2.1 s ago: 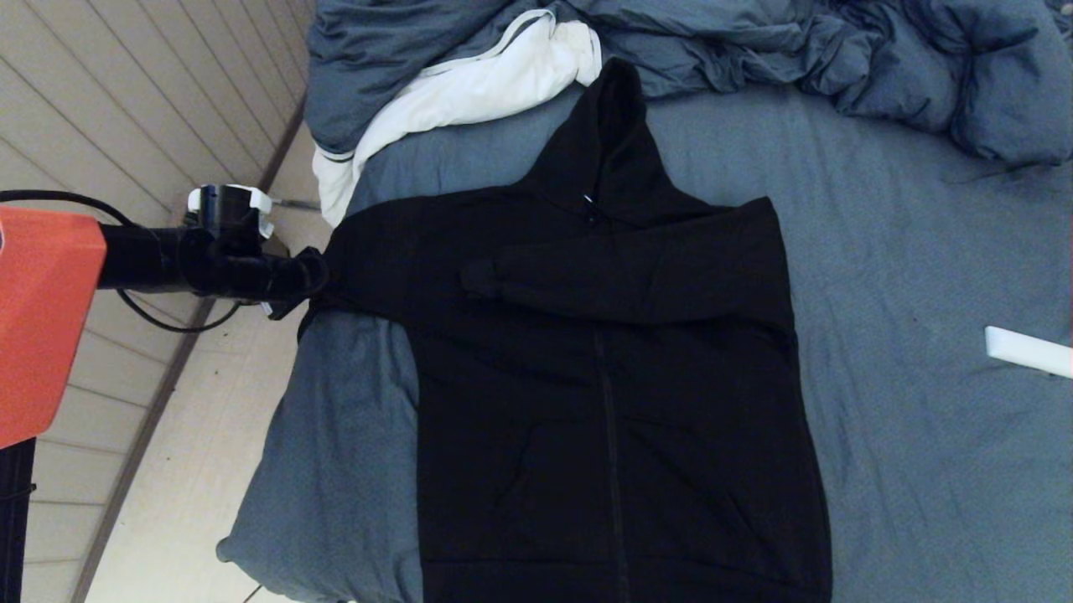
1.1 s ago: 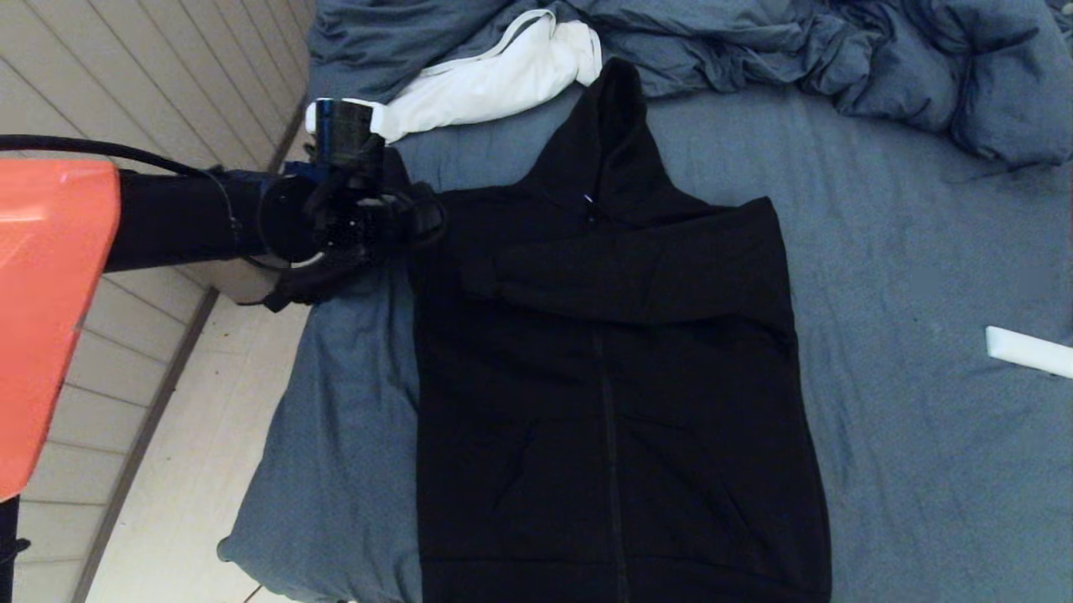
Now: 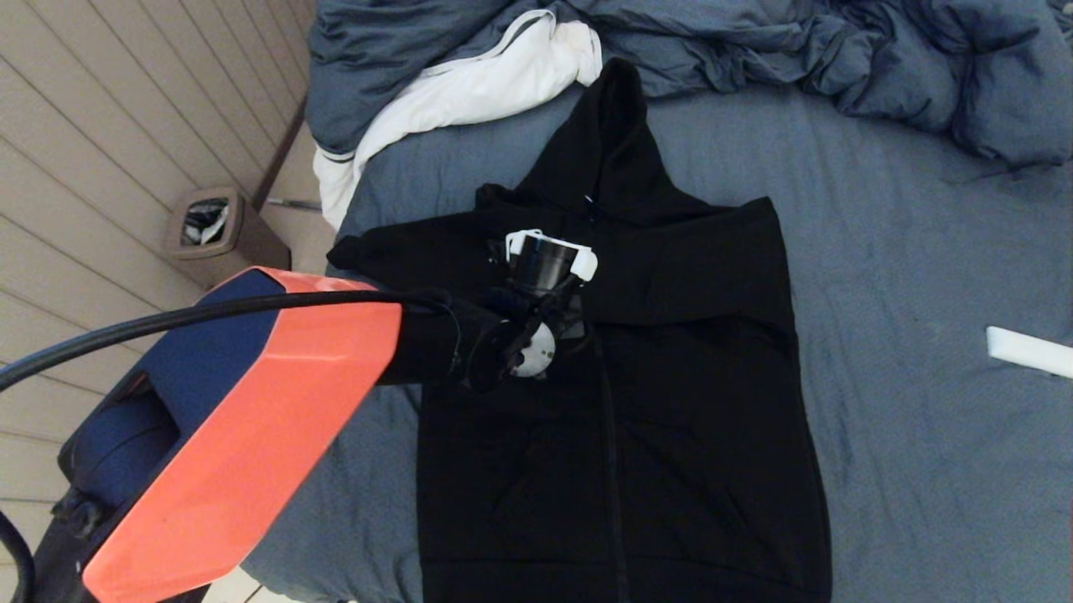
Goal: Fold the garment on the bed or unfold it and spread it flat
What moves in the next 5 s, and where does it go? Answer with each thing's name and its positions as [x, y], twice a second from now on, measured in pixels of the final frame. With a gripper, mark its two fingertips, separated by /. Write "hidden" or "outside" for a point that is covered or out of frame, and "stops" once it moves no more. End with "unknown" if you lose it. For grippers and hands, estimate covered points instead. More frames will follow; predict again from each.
robot's left gripper: [551, 309]/[553, 309] [534, 303]/[575, 299] [547, 272]/[615, 263] [483, 242]/[521, 233] [370, 276]/[372, 275] [346, 266]/[368, 256] [348, 263]/[392, 241] [360, 275]/[410, 251] [371, 268]/[399, 255] [381, 242]/[383, 241] [402, 203]/[405, 201]

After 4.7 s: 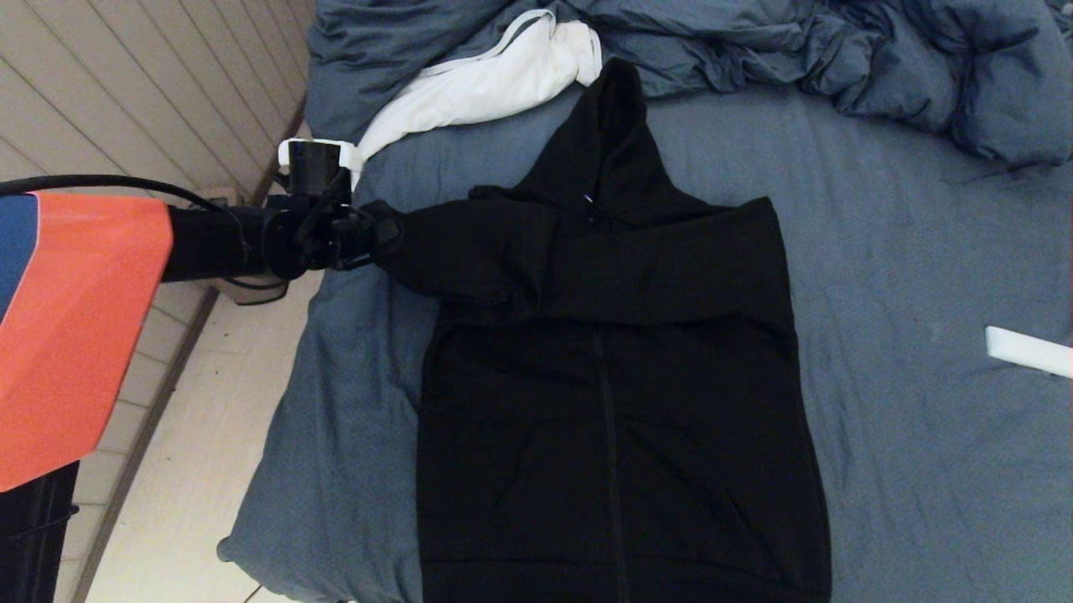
robot's left gripper: [382, 234]/[384, 233] [431, 191]/[434, 189] [557, 192]/[561, 191] [655, 236]/[660, 235] [725, 290]/[730, 290] [736, 315]/[741, 316] [705, 318]/[754, 326] [691, 295]/[779, 308] [641, 232]/[696, 232] [497, 201]/[499, 201] [306, 276]/[308, 276]

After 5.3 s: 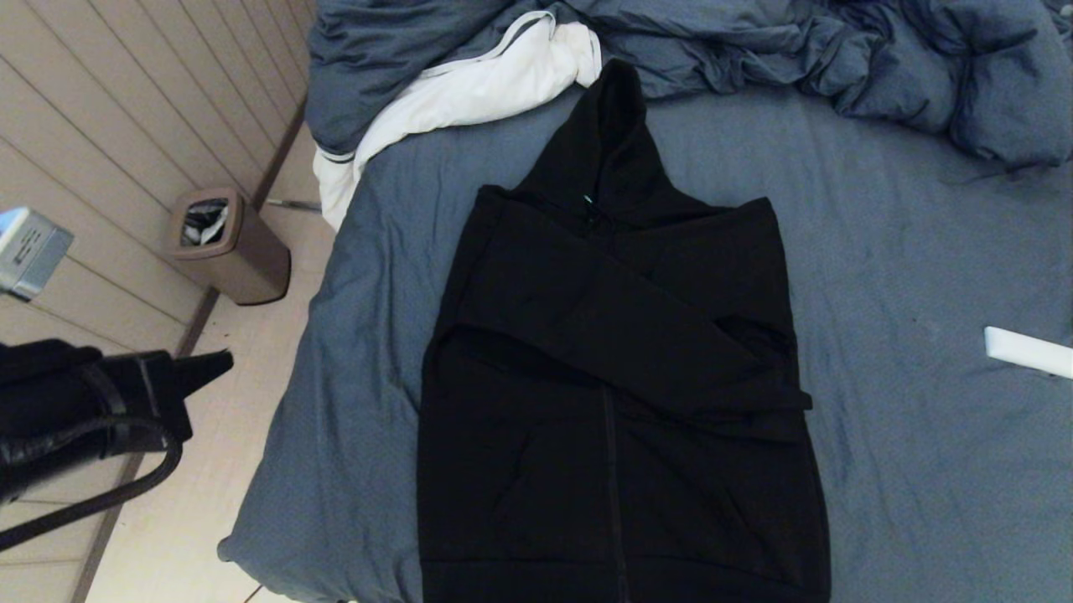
robot's left gripper: [229, 365]/[231, 365] [157, 429]/[159, 429] [128, 501]/[131, 501] [135, 528]/[138, 528] [141, 523]/[143, 523] [203, 489]/[206, 489] [295, 497]/[296, 497] [337, 510]/[339, 510] [358, 507]/[360, 507] [352, 449]/[354, 448] [327, 386]/[330, 386]
robot's right gripper: outside outside outside outside outside outside outside outside outside [925, 546]/[928, 546] [974, 474]/[977, 474]

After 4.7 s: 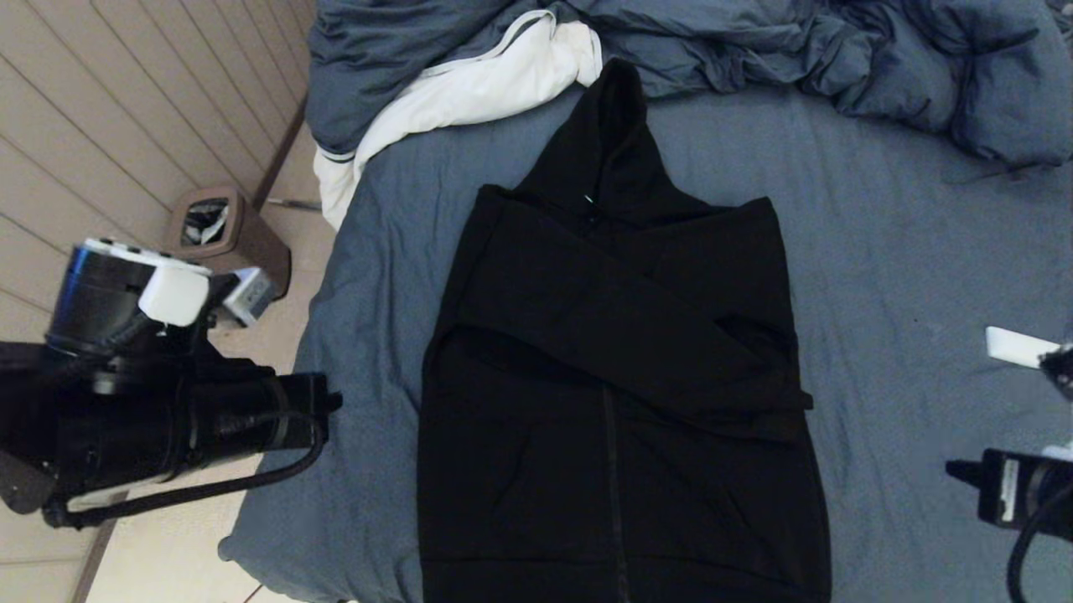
black zip hoodie: [615, 384] [615, 384] [615, 384] [615, 384] [615, 384] [616, 382] [622, 377] [637, 360] stops
robot's left gripper: [338, 404]/[340, 404] [321, 384]/[323, 384] [321, 386]/[323, 385] [320, 389]/[322, 389] [319, 390]/[321, 390] [320, 395]/[322, 395] [315, 399]/[317, 398] [312, 398]/[314, 398] [300, 438]/[302, 438] [301, 559]/[304, 559] [342, 557]/[343, 557]
robot's right gripper: [957, 468]/[960, 469] [971, 486]/[975, 486] [977, 498]/[981, 498] [978, 507]/[982, 508] [980, 516]/[983, 517] [984, 521]/[988, 521] [986, 526]/[990, 526] [987, 535]/[991, 535] [996, 557]/[1000, 558] [982, 581]/[985, 581] outside

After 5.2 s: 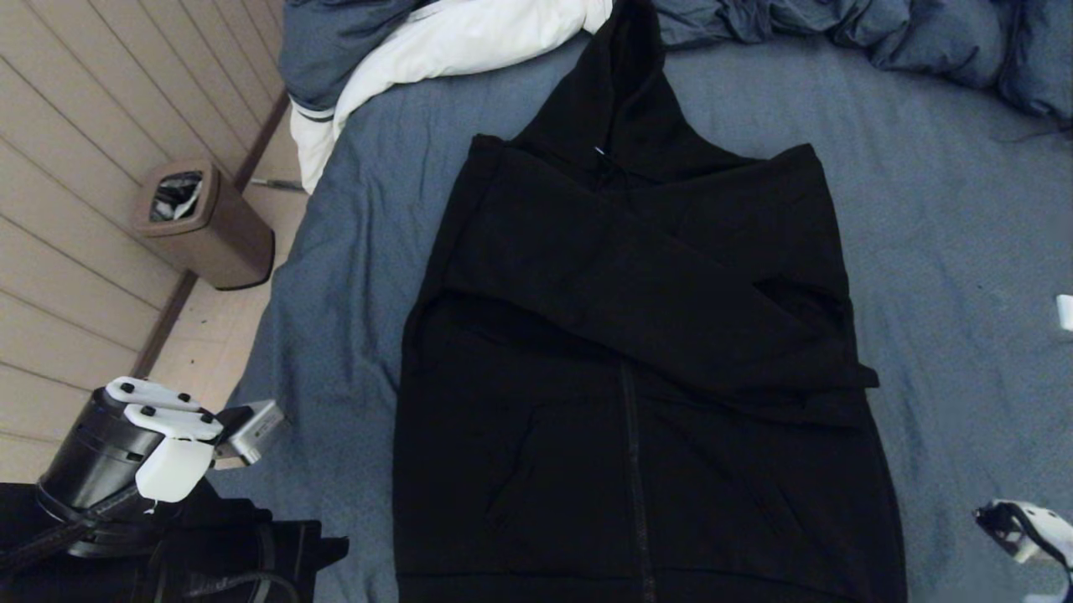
robot's left gripper: [345, 550]/[346, 551] [350, 545]/[352, 545] [354, 538]/[356, 538] [354, 541]/[355, 541] [356, 536]/[358, 536] [362, 537]/[364, 537] [365, 539]/[366, 539] [371, 546]/[373, 546] [364, 573]/[367, 573] outside outside
robot's right gripper: outside outside outside outside outside [805, 595]/[857, 594] [833, 590]/[840, 590] [836, 570]/[842, 570] [830, 567]/[837, 567] [824, 556]/[831, 556] [823, 550]/[830, 550]

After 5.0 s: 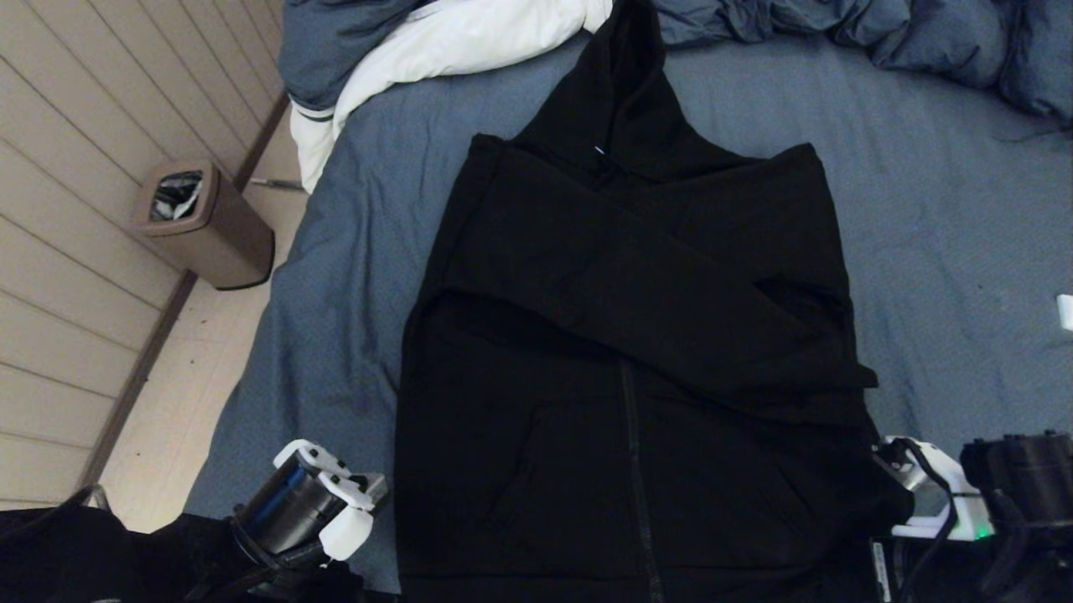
robot's left gripper: outside outside [376, 587]/[461, 592] [368, 561]/[451, 563] [370, 533]/[452, 541] [345, 510]/[432, 519] [356, 522]/[432, 532] [397, 530]/[401, 531] [366, 545]/[368, 546] [322, 586]/[324, 587] outside
robot's right gripper: [823, 550]/[830, 550] [824, 549]/[831, 549] [824, 549]/[830, 549] [823, 545]/[830, 545] [826, 534]/[832, 534] [823, 529]/[829, 529] [822, 529]/[829, 529] [823, 529]/[829, 529] [820, 513]/[826, 513] [823, 510]/[829, 510] [849, 550]/[855, 550]

